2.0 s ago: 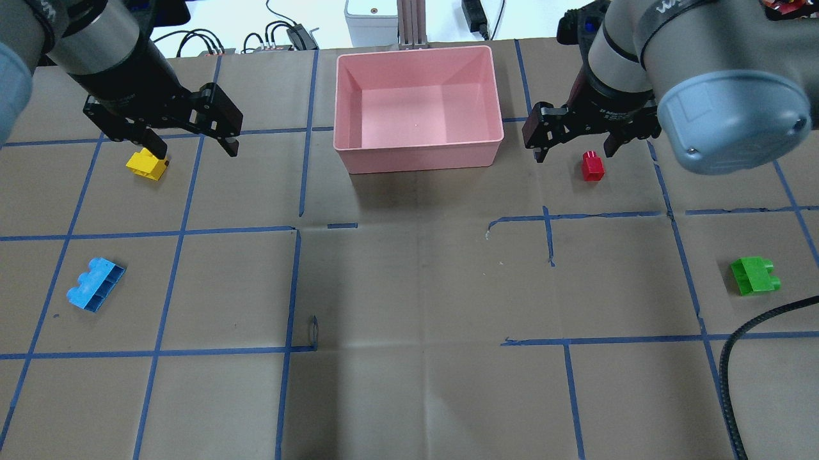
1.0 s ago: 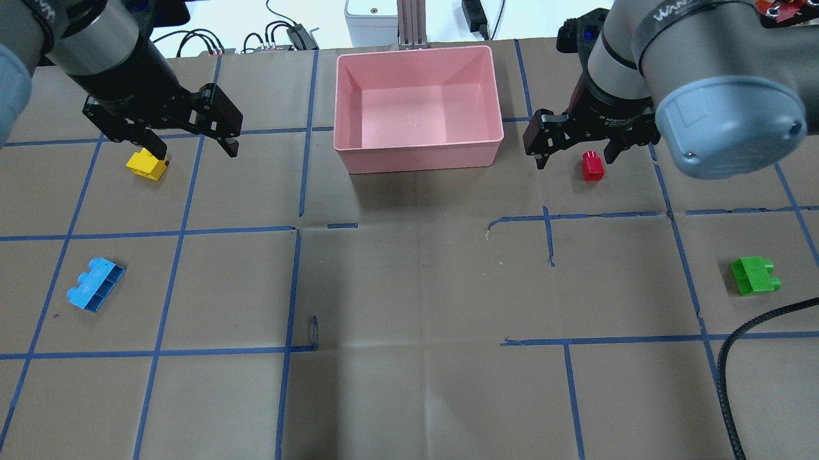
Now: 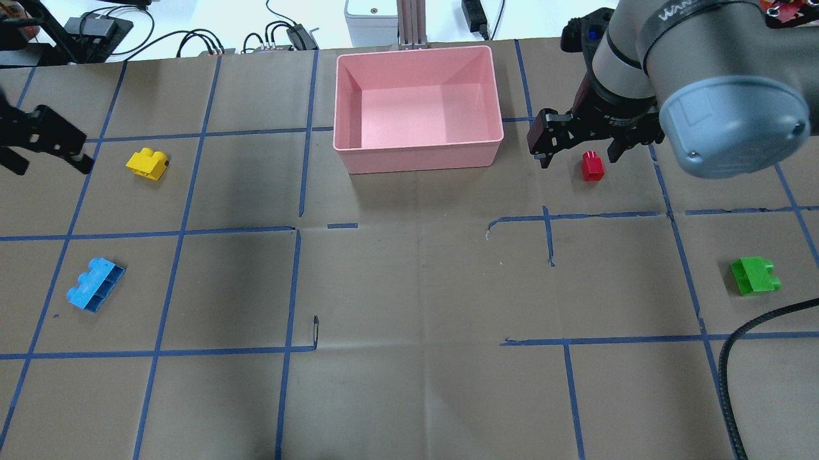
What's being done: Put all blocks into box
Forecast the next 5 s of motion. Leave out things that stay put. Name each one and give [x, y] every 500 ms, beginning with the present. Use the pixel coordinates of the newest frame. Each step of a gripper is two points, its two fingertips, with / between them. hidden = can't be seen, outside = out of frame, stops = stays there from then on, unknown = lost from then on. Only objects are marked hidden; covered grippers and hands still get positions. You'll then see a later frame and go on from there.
blue block: [96, 284] [96, 284] [96, 284] [96, 284] [96, 284] [96, 284] [96, 284] [96, 284] [95, 283] [77, 262] [59, 206]
robot's left gripper: [35, 171]/[94, 170] outside/[20, 199] outside/[21, 218] [20, 221]/[47, 243] [65, 246]/[93, 268] [84, 259]/[112, 280] [85, 272]/[111, 290] [84, 270]/[111, 287] [93, 272]/[112, 284] [81, 261]/[101, 272] [39, 198]/[66, 206]
robot's right gripper: [546, 163]/[608, 158] [616, 150]/[678, 141] [700, 164]/[760, 156] [743, 210]/[799, 202] [737, 235]/[787, 232] [732, 245]/[780, 243] [743, 270]/[792, 268] [750, 272]/[799, 270] [743, 275]/[791, 273] [739, 277]/[787, 275] [746, 276]/[778, 274]

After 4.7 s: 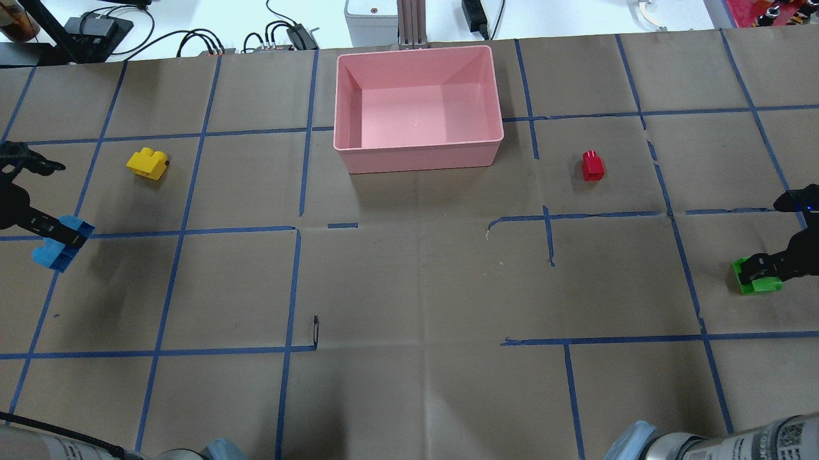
blue block: [63, 243] [56, 171] [167, 142] [279, 114] [367, 103] [372, 122] stops
green block: [758, 275] [773, 253] [727, 189] [680, 124] [624, 69] [559, 50] [485, 51] [423, 56] [403, 102] [389, 143] [389, 143]
robot's left gripper: [61, 234]/[84, 245] [48, 165]/[77, 170] [151, 93]/[182, 91] [286, 76]/[316, 68] [353, 98]/[380, 89] [346, 89]/[388, 76] [286, 61]/[335, 51] [192, 64]/[242, 59] [108, 85]/[155, 82] [80, 95]/[119, 106] [82, 102]/[97, 131]
robot's right gripper: [741, 278]/[783, 276] [758, 259]/[791, 256] [766, 182]/[801, 171] [684, 117]/[715, 99] [614, 81]/[643, 61] [534, 60]/[561, 42] [459, 59]/[487, 45] [408, 58]/[437, 45] [395, 59]/[435, 39] [458, 41]/[502, 24] [585, 49]/[636, 38]

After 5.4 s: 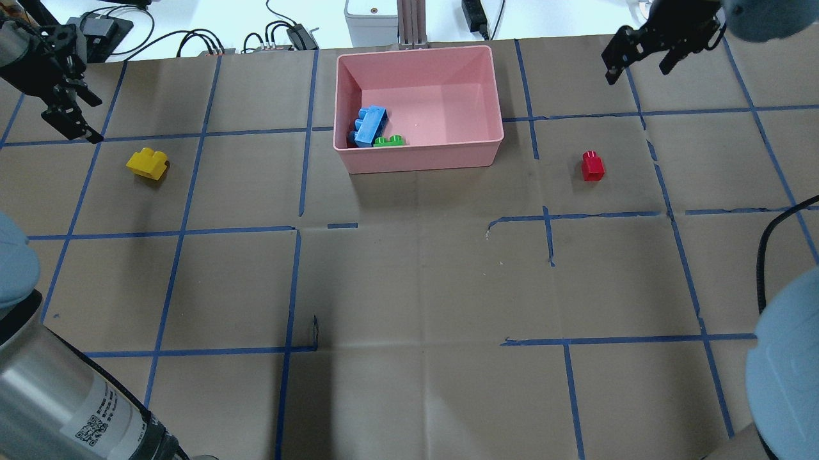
red block: [592, 166] [592, 166] [592, 166] [592, 166] [592, 166] [592, 166] [597, 155] [591, 115] [506, 90] [436, 80] [432, 119]
yellow block: [147, 164] [147, 164] [147, 164] [147, 164] [147, 164] [147, 164] [147, 164] [141, 159] [117, 136] [103, 113] [135, 95]
robot's left gripper: [106, 112]/[98, 148] [124, 123]/[106, 159] [148, 133]/[133, 168] [162, 148]/[149, 182] [161, 152]/[148, 186] [158, 151]/[145, 185] [155, 156]/[144, 186] [153, 157]/[144, 181] [133, 136]/[126, 160] [101, 107]/[97, 132] [134, 89]/[135, 112]
robot's right gripper: [612, 116]/[659, 108] [598, 159]/[643, 153] [573, 168]/[616, 162] [563, 167]/[604, 160] [567, 176]/[608, 170] [570, 178]/[610, 173] [582, 177]/[599, 175] [593, 121]/[611, 118] [504, 89]/[520, 83] [427, 82]/[442, 77] [411, 88]/[446, 77]

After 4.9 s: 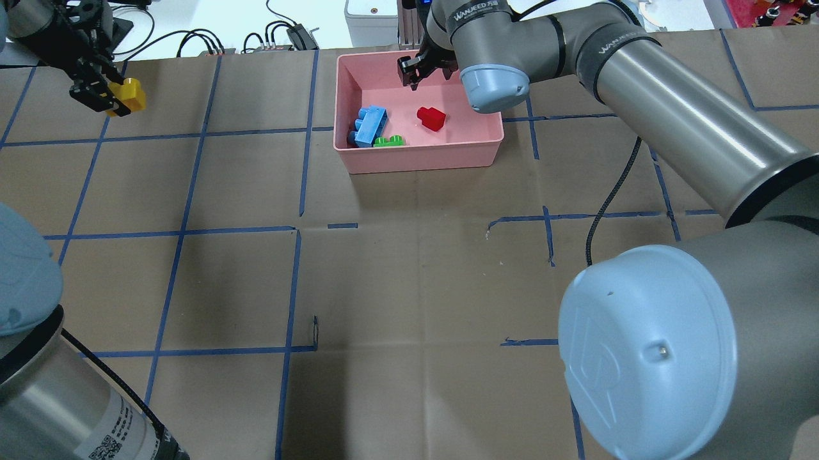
yellow block: [124, 97] [186, 87] [245, 76] [302, 84] [359, 92] [396, 116] [415, 122] stops
robot's left gripper: [124, 91]/[124, 115] [180, 83]/[190, 102] [243, 74]/[266, 82] [319, 66]/[349, 63] [364, 91]/[392, 87] [367, 95]/[396, 92] [325, 64]/[373, 61] [237, 97]/[291, 95] [176, 137]/[237, 135] [181, 140]/[244, 136] [189, 144]/[253, 142]
robot's right gripper: [414, 86]/[443, 77] [419, 90]/[462, 77] [488, 105]/[540, 96] [524, 135]/[587, 127] [536, 180]/[602, 173] [544, 179]/[611, 173] [549, 178]/[616, 171] [552, 177]/[620, 170] [557, 174]/[625, 168] [566, 171]/[634, 166] [571, 168]/[640, 162]

